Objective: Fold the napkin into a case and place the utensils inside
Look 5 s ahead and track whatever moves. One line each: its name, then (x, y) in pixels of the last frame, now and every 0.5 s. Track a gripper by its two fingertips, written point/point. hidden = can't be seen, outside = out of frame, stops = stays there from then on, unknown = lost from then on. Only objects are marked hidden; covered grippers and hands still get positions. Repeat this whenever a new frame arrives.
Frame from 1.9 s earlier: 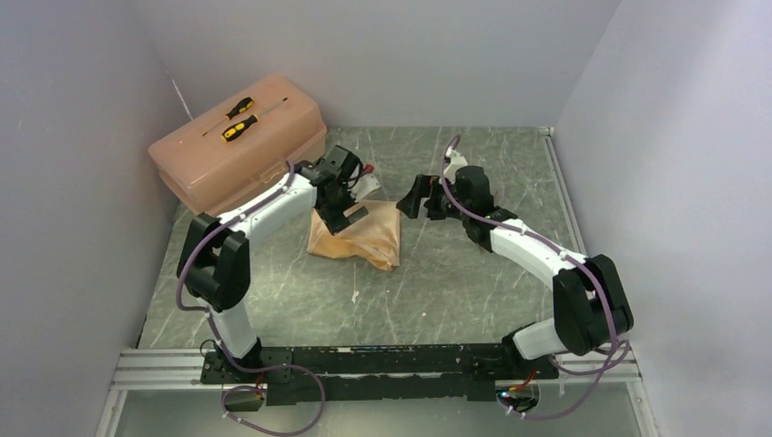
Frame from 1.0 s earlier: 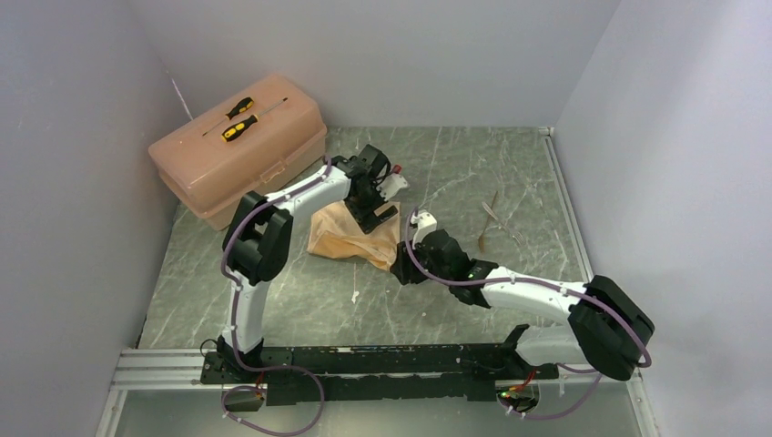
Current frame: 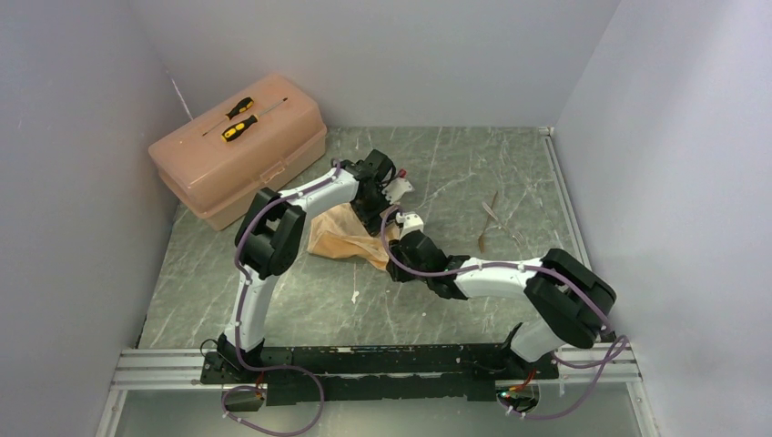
robot's left gripper: (362, 212)/(377, 235) (361, 215)/(376, 237) (361, 214)/(376, 237) (360, 213)/(375, 236) (363, 199)/(379, 221) (365, 201)/(381, 223) (365, 201)/(380, 223) (357, 192)/(374, 215) (320, 234)/(336, 258) (315, 218)/(328, 244) (306, 209)/(319, 236)
robot's right gripper: (387, 266)/(394, 264) (386, 255)/(386, 255) (391, 249)/(391, 249) (387, 246)/(387, 246) (390, 247)/(390, 247) (388, 242)/(388, 242) (391, 238)/(391, 238) (388, 235)/(388, 235) (392, 237)/(392, 237) stops

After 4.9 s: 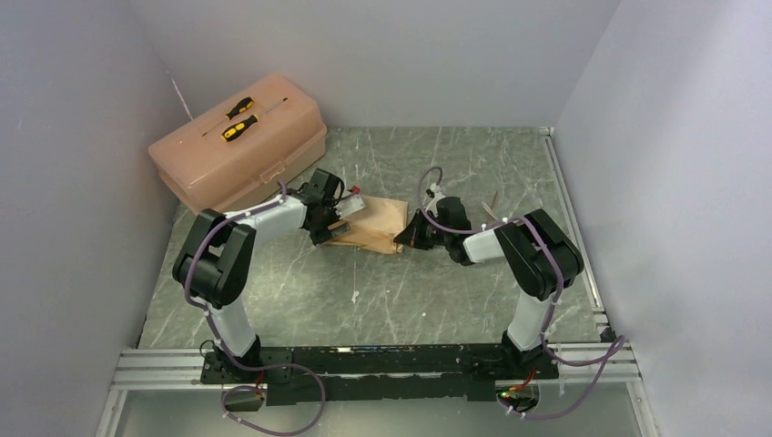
tan cloth napkin: (368, 225) (368, 226) (373, 226) (376, 227) (381, 228) (387, 233) stops
robot's left gripper: (307, 208)/(319, 235) (312, 209)/(327, 234) (303, 229)/(317, 254) (299, 214)/(313, 239) (322, 180)/(335, 204) (321, 173)/(336, 199) (337, 236)/(350, 262) (361, 260)/(372, 284) (368, 264)/(371, 271) (373, 264)/(373, 264) (376, 258)/(376, 258)
robot's right gripper: (396, 240)/(396, 240) (396, 235)/(407, 237) (391, 186)/(407, 187) (394, 201)/(405, 201) (415, 242)/(422, 243) (418, 242)/(434, 244) (416, 244)/(428, 246) (415, 245)/(428, 246) (414, 240)/(421, 241) (391, 257)/(394, 258) (383, 257)/(385, 258)

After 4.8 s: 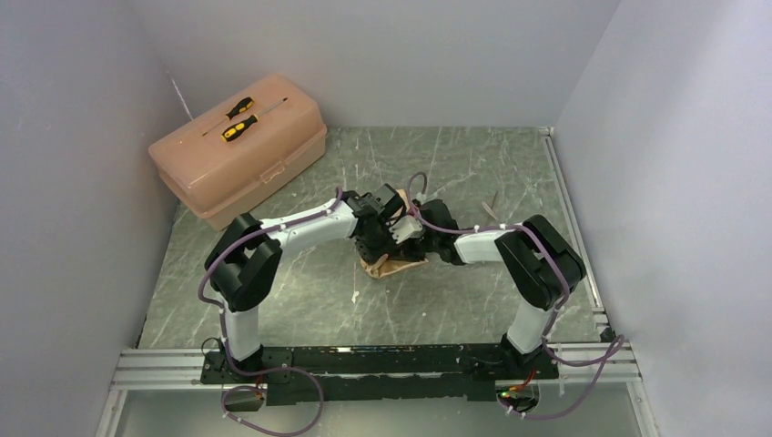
robot's left gripper: (374, 263)/(374, 263) (373, 259)/(373, 259) (366, 261)/(366, 261) (361, 262)/(361, 262) (362, 262)/(362, 262) (363, 261)/(363, 261) (368, 268)/(368, 268) (376, 274)/(377, 279) (366, 261)/(374, 290) (343, 221)/(359, 244) (334, 219)/(351, 238)
robot's right gripper: (385, 256)/(387, 257) (381, 259)/(383, 260) (371, 265)/(371, 265) (367, 270)/(367, 270) (378, 256)/(378, 256) (381, 252)/(382, 253) (382, 251)/(383, 251) (383, 251)/(383, 251) (389, 249)/(389, 249) (372, 249)/(372, 249) (367, 270)/(367, 270)

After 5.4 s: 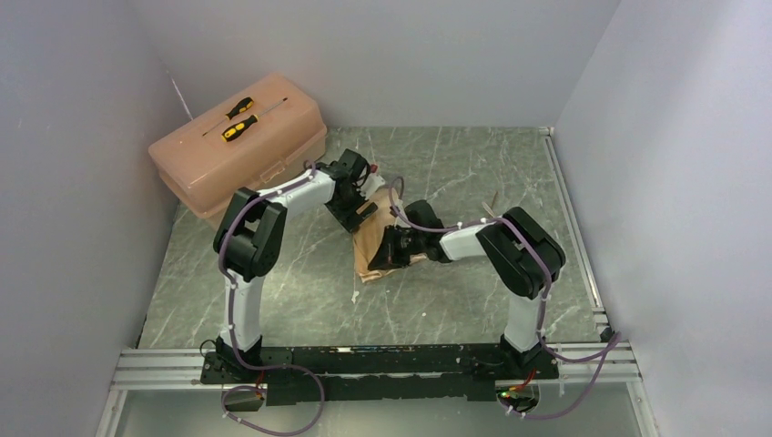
robot's left gripper: (334, 210)/(351, 229) (328, 197)/(347, 220) (358, 246)/(369, 274) (367, 250)/(372, 278) (351, 234)/(349, 262) (336, 220)/(334, 252) (314, 200)/(325, 231) (304, 203)/(317, 234) (298, 202)/(311, 234) (310, 247)/(310, 283) (338, 259)/(332, 287)
robot's right gripper: (369, 266)/(370, 267) (365, 174)/(373, 175) (362, 187)/(371, 187) (388, 196)/(393, 196) (426, 215)/(428, 216) (436, 228)/(446, 230) (382, 266)/(389, 255) (369, 291)/(375, 276) (372, 280)/(372, 279) (373, 264)/(373, 264) (376, 247)/(376, 247)

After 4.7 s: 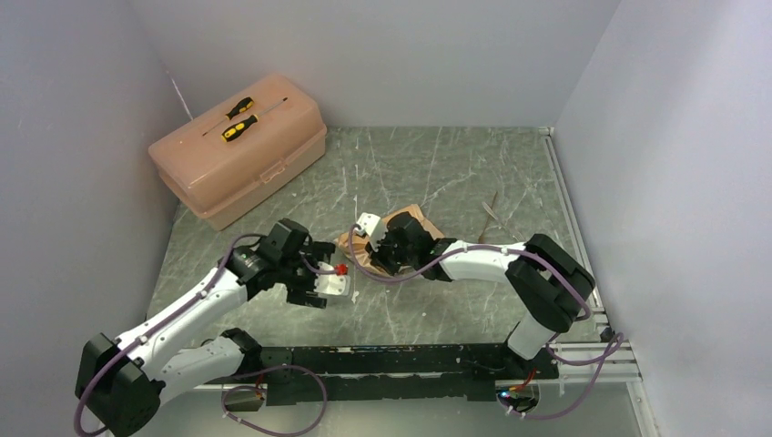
tan cloth napkin: (393, 241) (392, 240) (392, 240) (392, 241) (392, 244) (392, 244) (393, 243) (394, 242) (397, 236) (401, 229) (398, 225)
robot's left gripper: (323, 258)/(317, 293) (340, 259)/(336, 281) (351, 256)/(348, 275) (363, 284)/(358, 294) (363, 279)/(360, 289) (363, 276)/(358, 292) (368, 273)/(363, 289) (369, 274)/(366, 281) (370, 271)/(370, 271) (373, 253)/(373, 253) (373, 241)/(373, 241)
robot's right gripper: (372, 261)/(372, 261) (377, 245)/(377, 245) (375, 247)/(375, 247) (377, 247)/(377, 247) (378, 253)/(383, 247) (409, 243)/(417, 240) (437, 246)/(455, 248) (442, 237)/(444, 238) (437, 217)/(437, 217) (433, 213)/(454, 219) (413, 238)/(428, 234)

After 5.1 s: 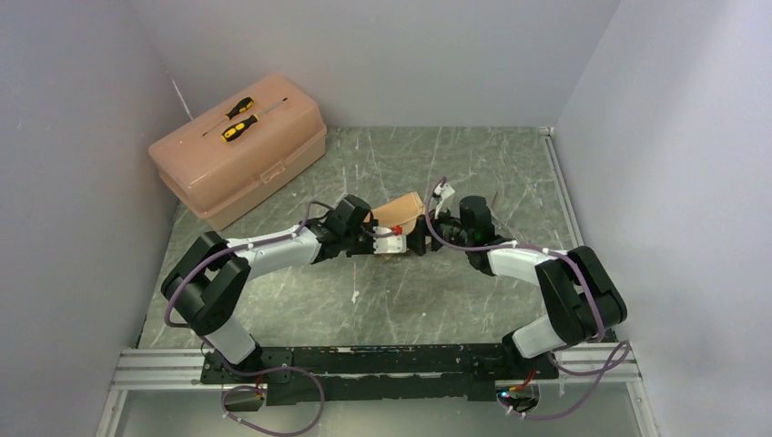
robot's left gripper: (370, 240)/(370, 240) (366, 239)/(366, 239) (365, 232)/(365, 232) (361, 223)/(367, 237) (342, 195)/(353, 207) (345, 219)/(350, 225) (348, 224)/(353, 231) (351, 216)/(357, 227) (361, 220)/(365, 233) (361, 215)/(366, 226) (356, 218)/(361, 227)
robot's right gripper: (400, 241)/(414, 230) (382, 248)/(391, 231) (378, 240)/(385, 227) (376, 237)/(377, 236) (375, 244)/(376, 244) (374, 244)/(375, 243) (372, 230)/(373, 230) (375, 235)/(376, 235) stops

